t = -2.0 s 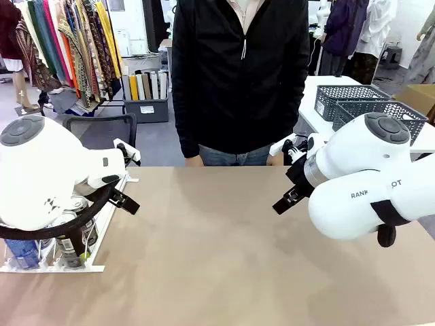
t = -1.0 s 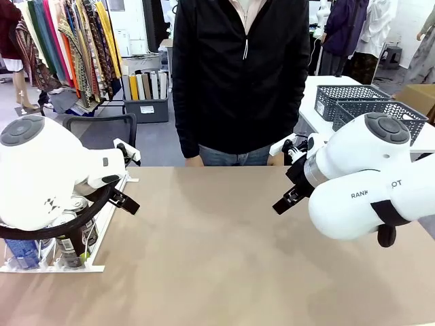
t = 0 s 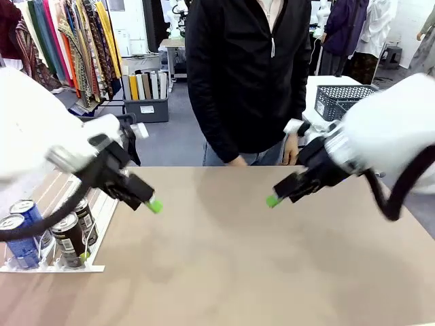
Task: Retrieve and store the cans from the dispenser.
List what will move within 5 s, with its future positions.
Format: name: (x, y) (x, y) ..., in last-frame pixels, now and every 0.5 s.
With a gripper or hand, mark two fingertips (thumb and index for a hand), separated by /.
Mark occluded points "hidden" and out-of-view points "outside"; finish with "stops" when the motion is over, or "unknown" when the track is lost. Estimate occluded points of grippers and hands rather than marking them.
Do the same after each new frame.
gray perforated plastic basket: (379, 124) (379, 124) (379, 124) (381, 135) (374, 158) (356, 186) (350, 200) stops
hand on the left: (247, 168)/(245, 178) (336, 137)/(334, 144) (377, 117)/(384, 123) (360, 125)/(368, 135) (336, 138)/(343, 152) (310, 153)/(312, 172) (302, 157)/(300, 180) (251, 147)/(252, 156) (181, 170)/(177, 179) (184, 172)/(179, 181) (174, 171)/(170, 181)
hand on the right: (285, 162)/(292, 164) (334, 113)/(338, 117) (358, 100)/(368, 93) (360, 111)/(375, 107) (368, 128)/(386, 127) (362, 154)/(379, 157) (365, 167)/(381, 173) (326, 143)/(337, 149) (254, 167)/(260, 175) (240, 166)/(246, 176) (256, 167)/(262, 176)
robot's left gripper: (158, 207)/(139, 205) (38, 125)/(40, 156) outside outside outside (53, 185)/(19, 187) (50, 193)/(15, 190) (68, 203)/(32, 202) (80, 229)/(43, 229) (85, 233)/(49, 233) (82, 232)/(52, 231)
robot's right gripper: (289, 199)/(267, 200) (375, 146)/(384, 116) outside outside stops

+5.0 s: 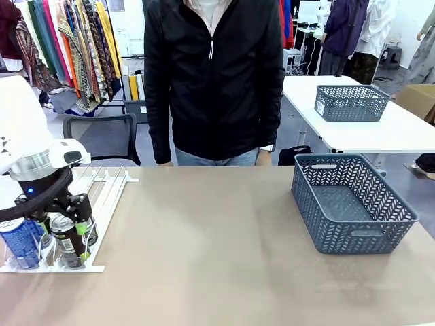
black soda can: (69, 240) (69, 240) (60, 224) (39, 176) (46, 165) (109, 167) (185, 182) (212, 208) (215, 219) (214, 222) (213, 225)
black soda can: (81, 221) (81, 221) (78, 225) (67, 241) stops
hand on the left: (174, 171)/(170, 181) (179, 170)/(175, 180) (181, 171)/(177, 180) (189, 172)/(185, 182) (207, 173)/(203, 183) (209, 173)/(205, 183) (208, 173)/(204, 183) outside outside outside outside
hand on the right: (256, 167)/(262, 176) (252, 167)/(258, 176) (255, 167)/(261, 176) (265, 168)/(271, 177) (285, 169)/(290, 177) (288, 170)/(293, 178) (284, 170)/(290, 178) (276, 169)/(282, 178) stops
robot's left gripper: (82, 232)/(52, 231) (79, 234)/(56, 233) (73, 221)/(48, 220) (49, 159)/(19, 159) (45, 155)/(16, 155) (74, 155)/(46, 155) (198, 173)/(174, 169) (224, 211)/(204, 204) (224, 215)/(204, 208) (224, 221)/(202, 214) (229, 213)/(199, 204)

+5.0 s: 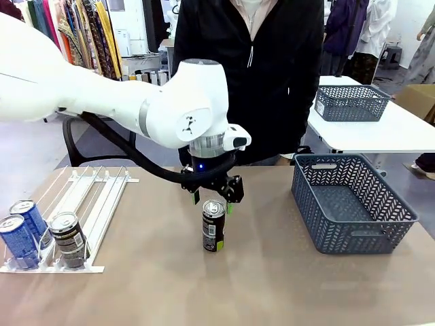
black soda can: (213, 225) (216, 227) (218, 228) (230, 226) (282, 209) (333, 192) (343, 189) stops
hand on the left: outside outside outside (242, 205)/(233, 215) (297, 190)/(292, 200) (353, 176)/(351, 185) (293, 144)/(291, 154) (207, 164)/(203, 173) (184, 170)/(179, 180) (179, 170)/(175, 179) (179, 173)/(175, 182)
hand on the right: (275, 169)/(281, 178) (275, 168)/(281, 177) (275, 168)/(281, 176) (276, 167)/(281, 176) (278, 167)/(284, 175) (281, 167)/(286, 175) (278, 167)/(284, 176) (263, 167)/(269, 176) (254, 167)/(260, 176) (255, 168)/(260, 177) (264, 168)/(270, 177)
robot's left gripper: (229, 213)/(199, 204) (206, 151)/(171, 152) (15, 89)/outside outside outside outside outside (53, 207)/(14, 215) (72, 215)/(37, 215) (84, 203)/(50, 201) (85, 221)/(51, 220)

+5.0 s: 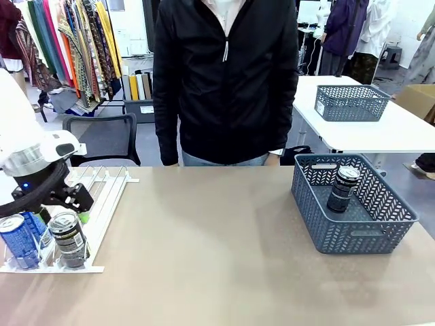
black soda can: (69, 240) (69, 240) (69, 241) (69, 241) (69, 241) (58, 215) (34, 166) (79, 171) (132, 179) (204, 197) (201, 219)
hand on the left: (179, 173)/(175, 182) (203, 174)/(199, 183) (206, 172)/(202, 182) (209, 171)/(205, 181) (202, 171)/(197, 181) (203, 173)/(198, 183) (200, 175)/(196, 183) outside outside outside outside
hand on the right: (264, 168)/(270, 177) (283, 169)/(287, 178) (286, 167)/(291, 176) (290, 165)/(294, 173) (289, 167)/(294, 175) (279, 168)/(285, 177) (277, 168)/(283, 177) stops
robot's left gripper: (85, 221)/(51, 220) (86, 228)/(50, 229) (85, 235)/(49, 234) (83, 237)/(53, 236) (80, 238)/(56, 238) (71, 214)/(46, 214) (48, 161)/(20, 162) (52, 167)/(24, 168) (148, 174)/(123, 170) (218, 197)/(198, 190) (212, 219)/(193, 212)

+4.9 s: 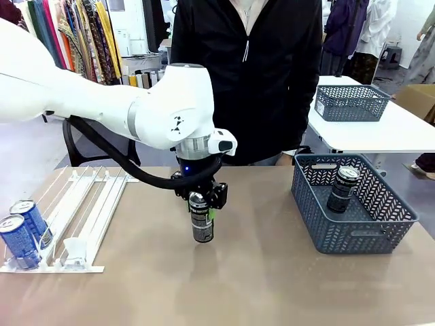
black soda can: (201, 217) (201, 225) (203, 226) (204, 226) (204, 226) (204, 226) (286, 184) (332, 194) (339, 200) stops
hand on the left: outside outside outside (193, 170)/(188, 179) (208, 162)/(206, 172) (214, 189)/(210, 205) (288, 156)/(280, 171) (344, 173)/(346, 184) (272, 150)/(269, 157) (217, 155)/(213, 162) (174, 170)/(170, 180)
hand on the right: (276, 168)/(281, 177) (275, 168)/(280, 177) (271, 168)/(276, 177) (269, 168)/(275, 177) (271, 168)/(276, 177) (275, 166)/(280, 175) (278, 163)/(284, 171) (280, 164)/(285, 170) (278, 165)/(283, 174) (266, 167)/(272, 175) (252, 168)/(258, 177)
robot's left gripper: (213, 216)/(194, 209) (211, 226)/(193, 219) (215, 226)/(192, 217) (207, 184)/(177, 175) (107, 126)/(85, 141) outside outside outside outside outside outside

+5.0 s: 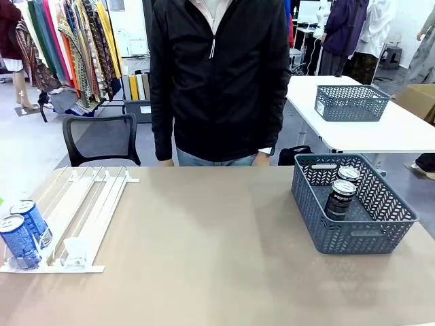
gray perforated plastic basket: (352, 202) (352, 202) (352, 202) (352, 202) (368, 178) (378, 143) (381, 126) (382, 123) stops
black soda can: (343, 189) (343, 189) (343, 189) (343, 189) (357, 165) (365, 135) (369, 121) (370, 118) stops
black soda can: (339, 200) (339, 200) (339, 200) (339, 200) (365, 176) (382, 141) (387, 124) (387, 120) stops
blue soda can: (20, 242) (20, 242) (20, 242) (20, 242) (20, 242) (20, 241) (14, 228) (6, 206) (4, 185) (19, 169) (109, 173)
blue soda can: (31, 225) (31, 225) (31, 225) (31, 225) (31, 225) (33, 224) (27, 232) (20, 242) stops
hand on the left: (174, 170)/(170, 180) (214, 162)/(214, 174) (253, 154)/(257, 168) (292, 157)/(294, 177) (330, 153)/(336, 170) (366, 130)/(374, 138) (384, 120)/(390, 124) (368, 124)/(373, 129) (270, 151)/(270, 158) (192, 173)/(188, 182) outside
hand on the right: (252, 168)/(258, 177) (292, 154)/(298, 163) (332, 141)/(338, 149) (360, 152)/(370, 154) (363, 142)/(375, 142) (355, 116)/(361, 113) (351, 106)/(355, 102) (344, 111)/(347, 108) (301, 142)/(306, 145) (267, 166)/(273, 174) (266, 164)/(272, 170)
robot's left gripper: outside (16, 213)/outside (21, 223)/outside (25, 238)/outside (30, 238)/outside (27, 239)/(7, 238) (25, 235)/(6, 234) (2, 205)/outside outside outside (54, 162)/(32, 156)

